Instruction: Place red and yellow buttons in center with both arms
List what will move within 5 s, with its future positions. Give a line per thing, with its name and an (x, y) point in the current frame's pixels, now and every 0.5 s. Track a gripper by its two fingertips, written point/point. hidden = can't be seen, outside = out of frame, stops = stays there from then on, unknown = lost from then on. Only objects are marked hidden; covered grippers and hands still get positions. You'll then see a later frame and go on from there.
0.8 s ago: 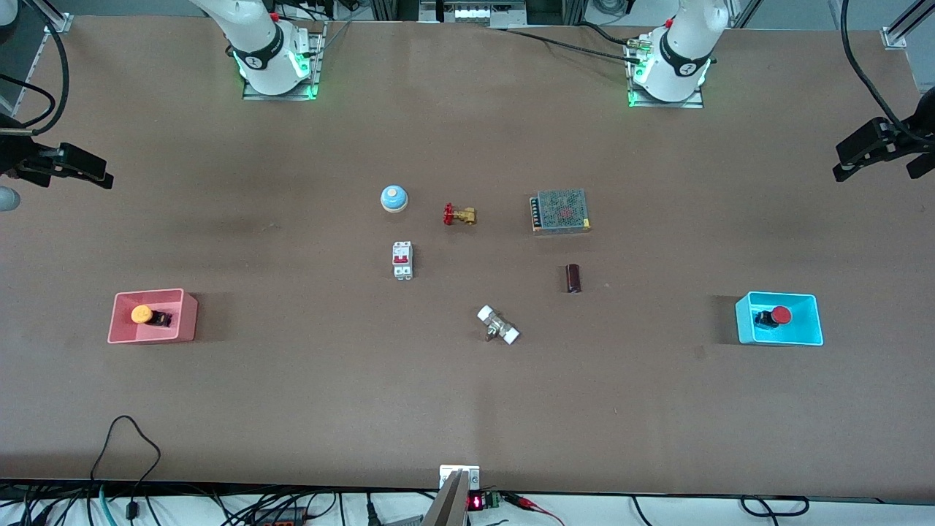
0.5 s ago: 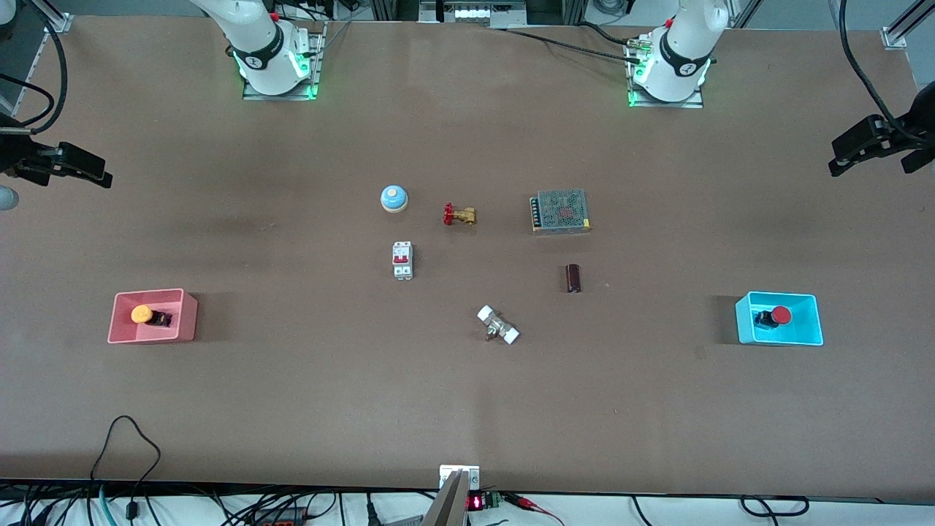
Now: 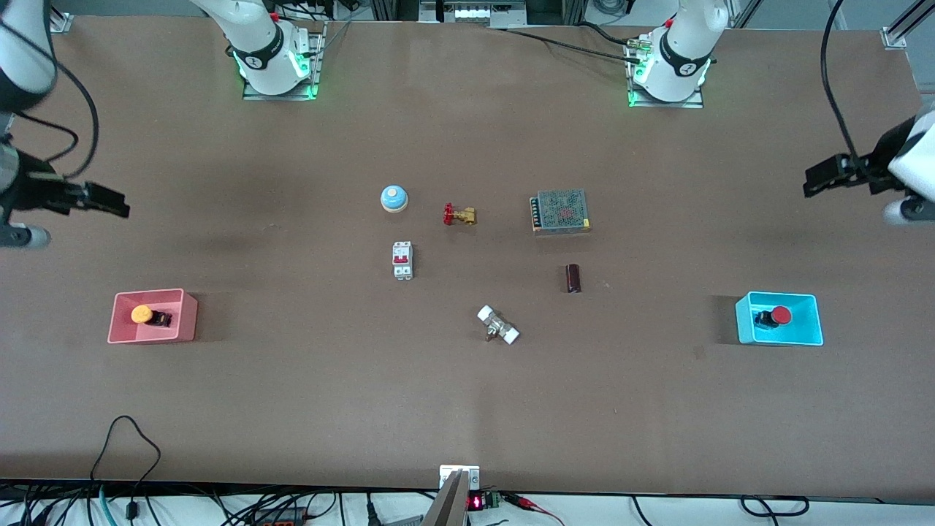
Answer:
yellow push button: (149, 316) (149, 316) (149, 316) (149, 316) (149, 316) (149, 316) (148, 317) (135, 316) (111, 306) (238, 303) (330, 296)
red push button: (774, 316) (774, 316) (774, 316) (774, 316) (774, 316) (780, 317) (793, 320) (780, 315) (724, 304) (654, 298) (624, 294)
robot's left gripper: (807, 191)/(868, 189) (803, 248)/(855, 246) (795, 293)/(841, 294) (767, 315)/(808, 316) (761, 316)/(795, 316) (767, 315)/(786, 316) (782, 323)/(800, 323) (784, 308)/(804, 309) (712, 299)/(730, 298) (646, 295)/(663, 293) (614, 290)/(630, 288)
robot's right gripper: (69, 209)/(123, 212) (107, 288)/(153, 292) (111, 307)/(155, 308) (116, 312)/(159, 311) (126, 315)/(167, 312) (129, 315)/(168, 313) (142, 315)/(160, 314) (136, 318)/(154, 316) (103, 302)/(124, 300) (231, 301)/(250, 299) (320, 293)/(337, 293)

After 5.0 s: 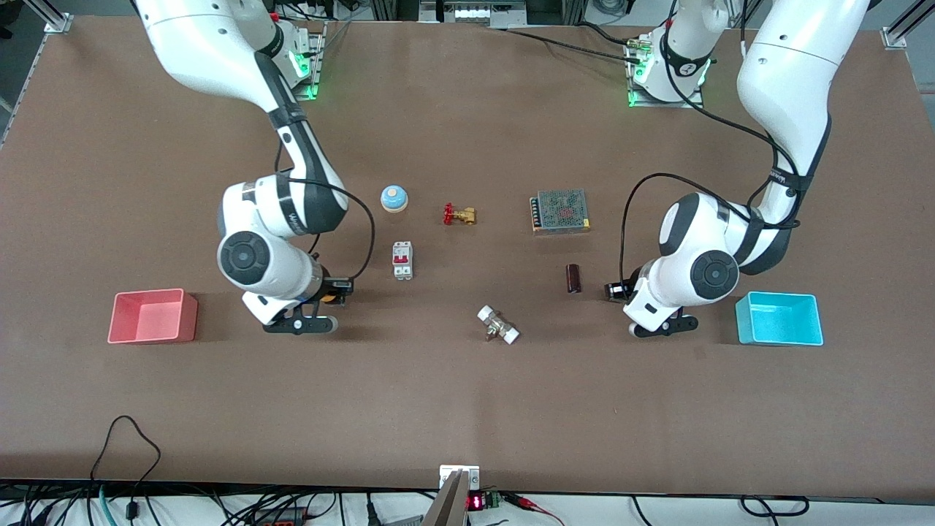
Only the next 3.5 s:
robot's left gripper: (614, 290)/(630, 287) (608, 295)/(640, 291) (651, 313)/(693, 304) (707, 292)/(755, 285) (753, 261)/(808, 259) (785, 225)/(846, 225) (813, 203)/(877, 204) (840, 192)/(907, 192)
robot's right gripper: (322, 292)/(340, 293) (339, 289)/(355, 291) (334, 289)/(361, 292) (306, 294)/(349, 297) (211, 260)/(259, 267) (165, 248)/(213, 257) (63, 223)/(117, 229) (58, 206)/(115, 209)

